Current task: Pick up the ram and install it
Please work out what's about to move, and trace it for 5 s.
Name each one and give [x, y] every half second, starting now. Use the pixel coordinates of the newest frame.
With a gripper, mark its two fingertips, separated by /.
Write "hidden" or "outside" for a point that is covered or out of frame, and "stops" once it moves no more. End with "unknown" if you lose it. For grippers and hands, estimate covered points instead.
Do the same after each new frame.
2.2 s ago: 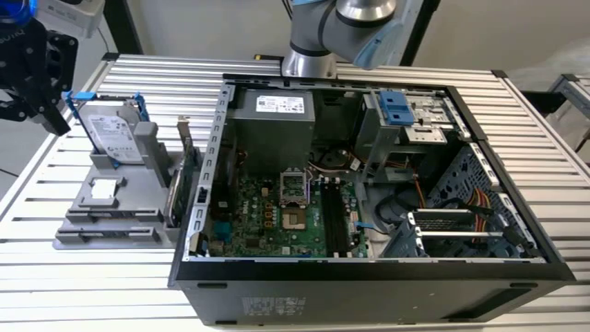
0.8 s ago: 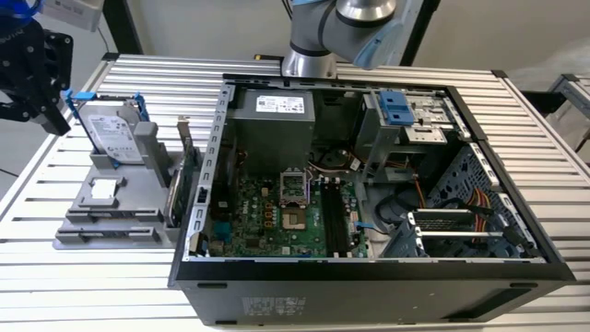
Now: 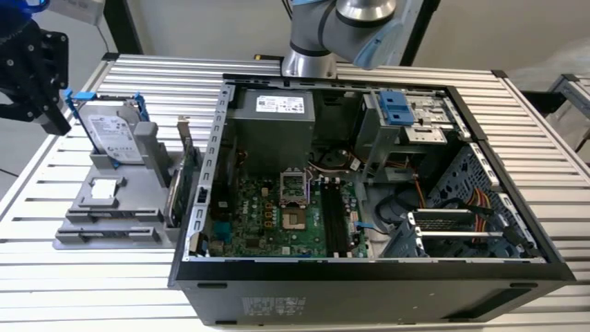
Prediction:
gripper: [60, 130]/[60, 130] [61, 130]/[61, 130] [61, 130]/[61, 130] [61, 130]/[61, 130] [61, 131]/[61, 131] [61, 131]/[61, 131] [60, 131]/[60, 131] [60, 131]/[60, 131] [63, 98]/[45, 151] stops

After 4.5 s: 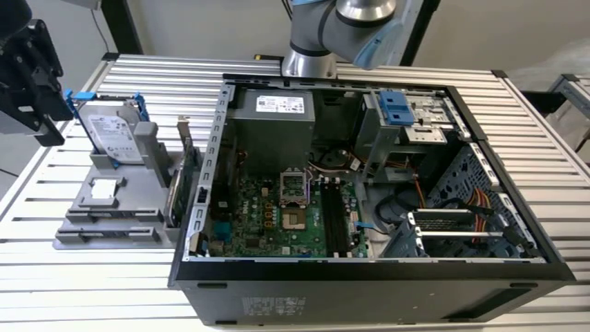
gripper: [63, 98]/[45, 151] [63, 98]/[45, 151] [65, 99]/[45, 152] [67, 101]/[45, 153] [69, 103]/[46, 155] [72, 105]/[47, 157] [73, 107]/[47, 159] [75, 109]/[49, 161] [76, 111]/[50, 164] [77, 113]/[51, 166] [78, 116]/[53, 168]

